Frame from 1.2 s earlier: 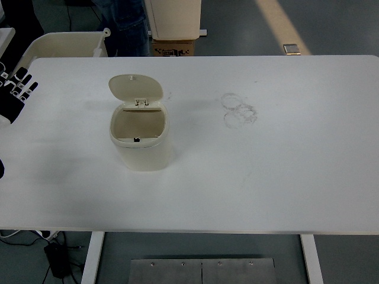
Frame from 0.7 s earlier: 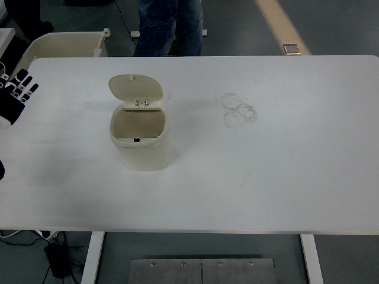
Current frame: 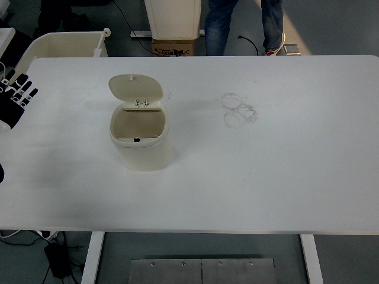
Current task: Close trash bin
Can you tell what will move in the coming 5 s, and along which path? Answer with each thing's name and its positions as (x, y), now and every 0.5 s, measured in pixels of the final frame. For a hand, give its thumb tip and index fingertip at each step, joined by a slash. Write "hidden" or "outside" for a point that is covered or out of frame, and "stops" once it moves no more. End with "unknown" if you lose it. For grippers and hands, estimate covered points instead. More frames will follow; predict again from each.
cream trash bin lid: (136, 88) (136, 88) (136, 88) (136, 88) (136, 88) (136, 88) (136, 88) (136, 89) (135, 93) (136, 101) (137, 111)
black and white robot hand: (37, 89)/(31, 82) (40, 85)/(34, 77) (28, 66)/(23, 58) (72, 47)/(76, 34) (122, 60)/(111, 47) (139, 62)/(129, 40) (145, 81)/(137, 53) (153, 99)/(147, 68) (152, 111)/(146, 79) (153, 126)/(148, 95) (158, 142)/(153, 111)
human hand: outside (71, 23)/(77, 24) (55, 30)/(61, 31) (31, 8)/(39, 12) outside outside outside outside outside outside outside

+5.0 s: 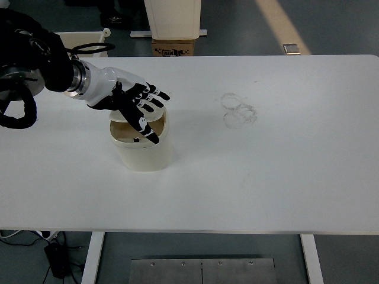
cream trash bin lid: (137, 111) (137, 115) (137, 117) (138, 120) stops
black and white robot hand: (158, 142)/(153, 111) (156, 147)/(151, 117) (151, 150)/(146, 121) (150, 156)/(144, 127) (151, 157)/(145, 128) (153, 153)/(147, 124) (159, 112)/(152, 84) outside outside (34, 45)/(28, 28) (19, 62)/(6, 44)

